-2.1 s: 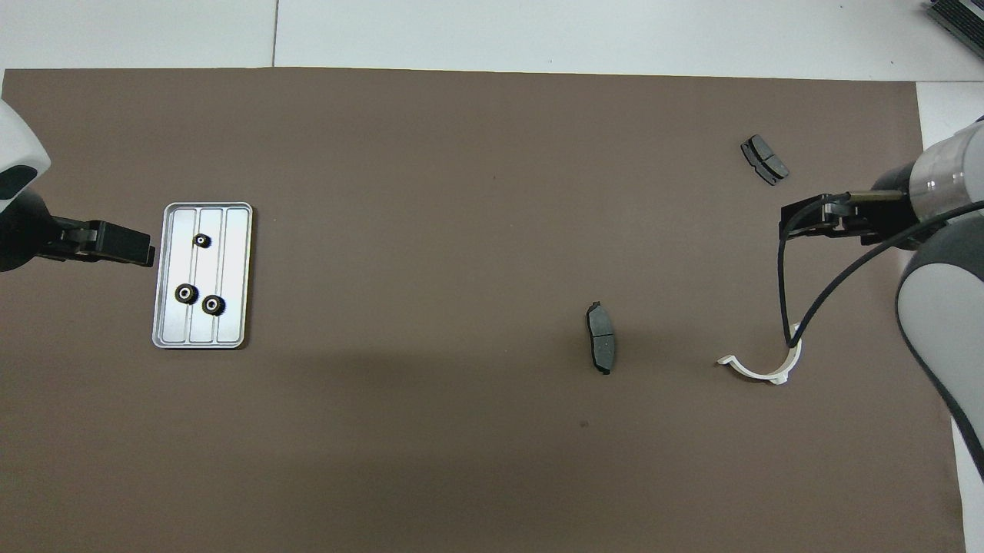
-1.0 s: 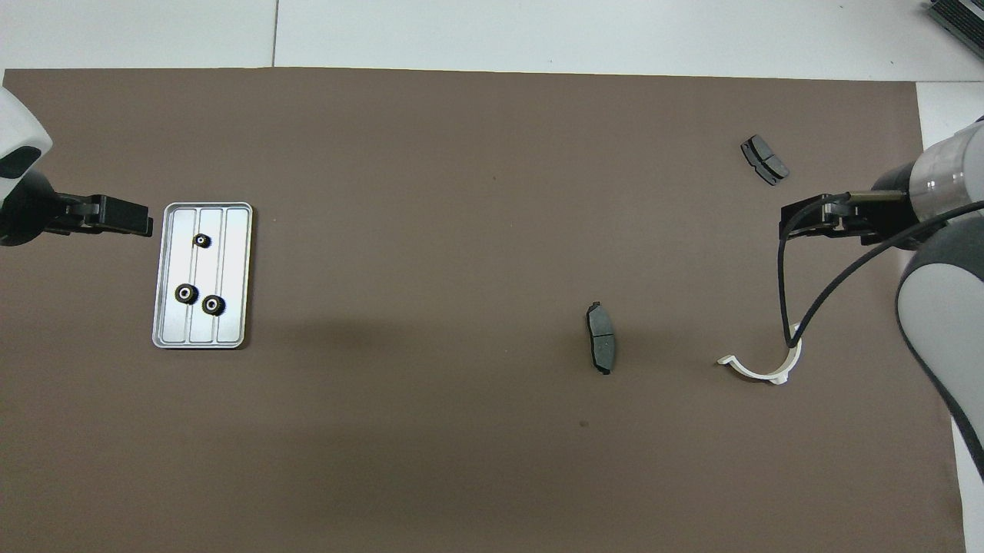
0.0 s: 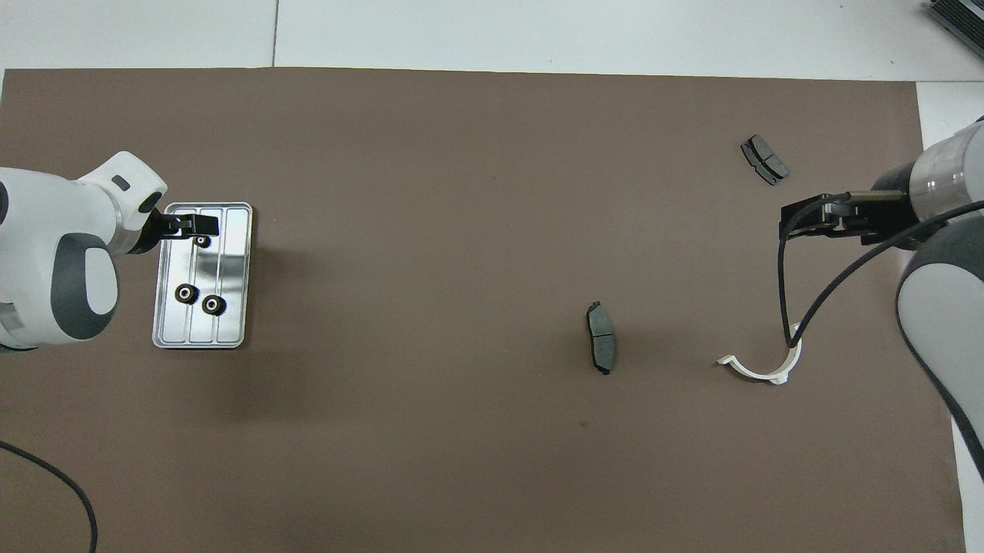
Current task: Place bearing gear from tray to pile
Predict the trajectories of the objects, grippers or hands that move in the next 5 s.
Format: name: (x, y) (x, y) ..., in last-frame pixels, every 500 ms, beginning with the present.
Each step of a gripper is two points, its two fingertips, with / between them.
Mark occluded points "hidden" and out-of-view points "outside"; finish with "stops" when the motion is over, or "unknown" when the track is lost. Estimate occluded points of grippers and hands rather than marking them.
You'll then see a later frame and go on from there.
small black bearing gear: (201, 240) (201, 240) (201, 240) (201, 237) (250, 209) hidden hidden hidden (463, 243) stops
robot's left gripper: (209, 227)/(154, 231) (219, 235)/(187, 237) (217, 238)/(193, 240) (209, 239)/(196, 239) (215, 216)/(199, 220) (395, 222)/(382, 229) (462, 232)/(452, 241) (468, 232)/(458, 242) (426, 202)/(386, 241) (251, 207)/(199, 242) (210, 258)/(165, 293)
robot's right gripper: (862, 235)/(786, 231) (862, 235)/(786, 231) (862, 235)/(786, 231) (862, 235)/(786, 231) (862, 235)/(786, 231) (862, 235)/(786, 231) (862, 234)/(785, 230) (871, 217)/(794, 211) (868, 216)/(792, 210) (823, 211)/(749, 207) (700, 211)/(629, 215)

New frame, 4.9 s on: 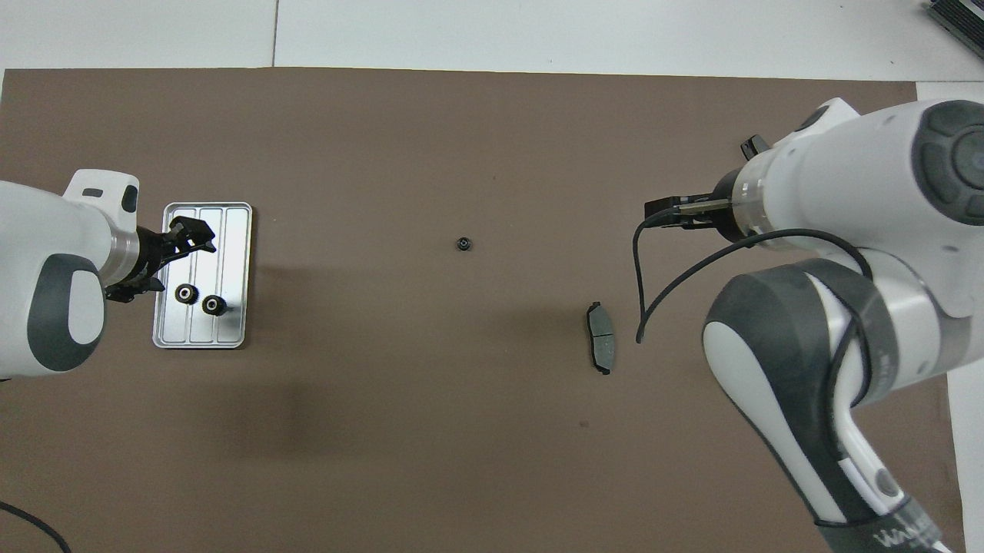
black bearing gear: (214, 304) (214, 304) (214, 304) (213, 302) (188, 275) (179, 259) (183, 260) (205, 253) (335, 255) hidden hidden
robot's left gripper: (206, 245)/(158, 281) (212, 279)/(184, 303) (220, 289)/(194, 313) (216, 294)/(202, 308) (192, 262)/(175, 276) (185, 249)/(167, 263) (186, 249)/(167, 264) (203, 243)/(184, 256) (340, 242)/(321, 254) (469, 263)/(453, 276) (494, 271)/(480, 283)
robot's right gripper: (729, 215)/(658, 217) (607, 192)/(541, 199) (504, 191)/(446, 196) (471, 224)/(417, 232) (483, 240)/(432, 244) (478, 239)/(439, 240) (466, 240)/(449, 240) (477, 233)/(460, 232) (575, 178)/(558, 175) (682, 177)/(666, 172) (737, 175)/(720, 168)

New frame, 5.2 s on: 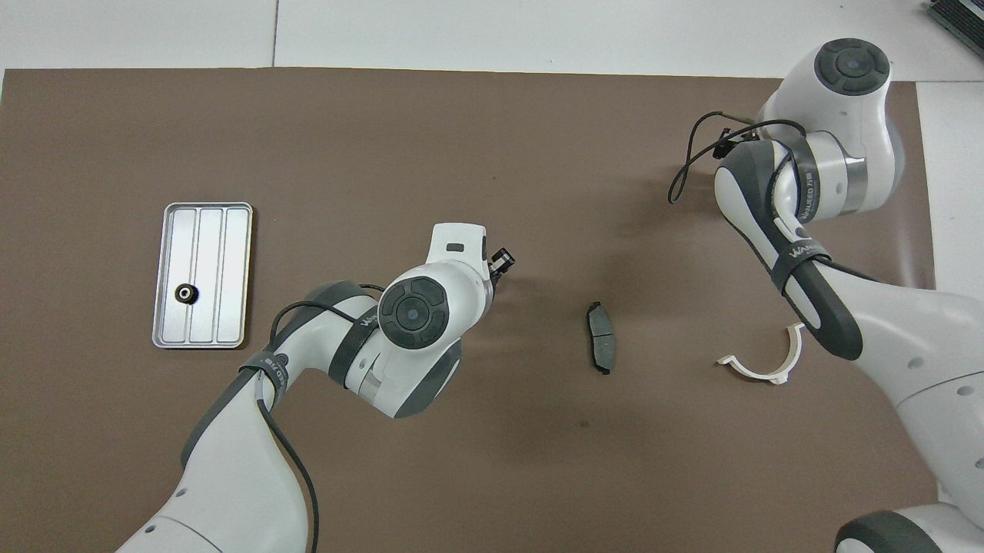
black bearing gear: (186, 293) (186, 293) hidden (186, 293) (186, 293) (187, 293) (185, 286) (167, 267) (160, 237) (237, 238) hidden
robot's left gripper: (494, 269)/(478, 283) (456, 233)/(417, 274) (254, 213)/(209, 258) (169, 237)/(126, 279) (191, 267)/(160, 297) (198, 273)/(171, 300) (192, 278)/(177, 292) (168, 255)/(150, 270) (152, 222)/(130, 238) (306, 232)/(284, 246) (454, 247)/(436, 262)
robot's right gripper: (753, 176)/(737, 169) (752, 209)/(735, 202) (766, 213)/(720, 193) (637, 189)/(583, 170) (524, 244)/(469, 240) (526, 265)/(473, 268) (510, 278)/(468, 281) (495, 278)/(476, 280) (518, 250)/(498, 251) (606, 194)/(586, 194) (671, 173)/(652, 173)

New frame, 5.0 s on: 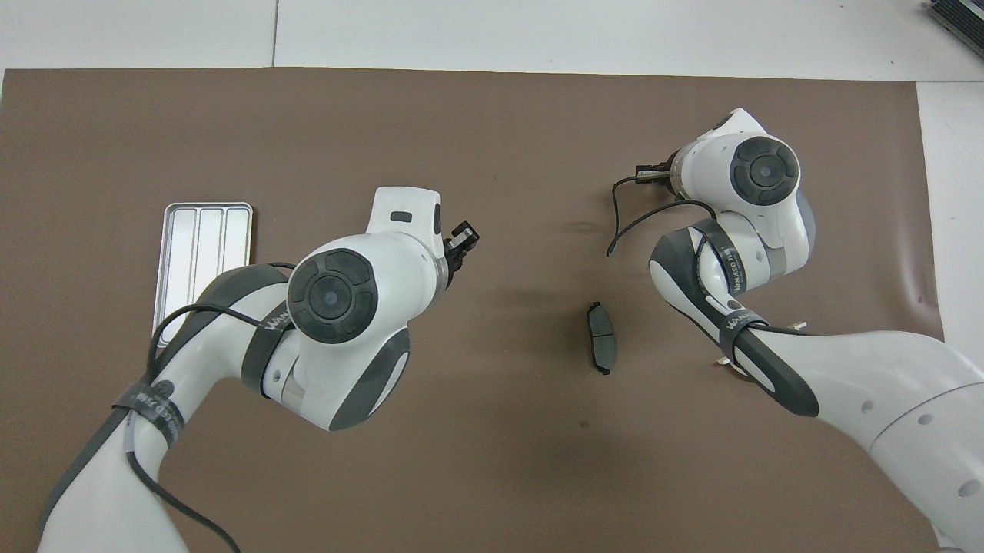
robot's left gripper: (457, 248)/(440, 263) (489, 250)/(474, 265) (492, 254)/(476, 269) (470, 227)/(430, 265) (326, 214)/(268, 236) (220, 238)/(151, 236) (162, 234)/(79, 231) (152, 249)/(66, 246) (124, 245)/(37, 245) stops
robot's right gripper: (672, 172)/(653, 173) (691, 166)/(672, 168) (697, 166)/(661, 170) (675, 144)/(622, 148) (568, 189)/(515, 189) (526, 244)/(473, 249) (520, 263)/(479, 268) (511, 265)/(489, 268) (512, 264)/(493, 266) (571, 230)/(551, 231) (665, 209)/(644, 210)

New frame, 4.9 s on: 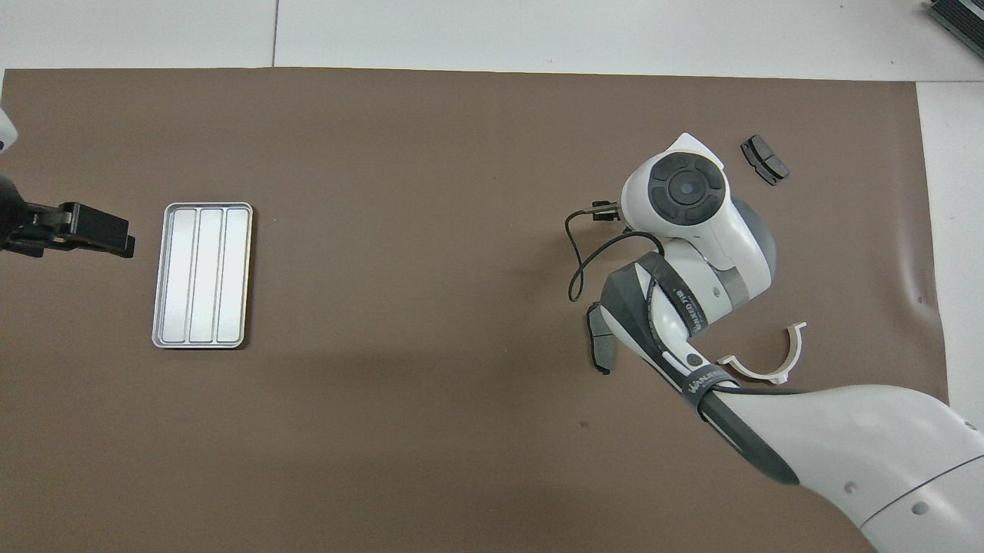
robot's right gripper: (646, 210)/(626, 212) (686, 224)/(665, 225) (700, 231)/(651, 231) (726, 222)/(664, 216) (777, 227)/(704, 220) (816, 250)/(738, 239) (855, 254)/(775, 242) (918, 255)/(834, 248) outside/(923, 230) (947, 236)/(864, 236) (857, 242)/(780, 250)

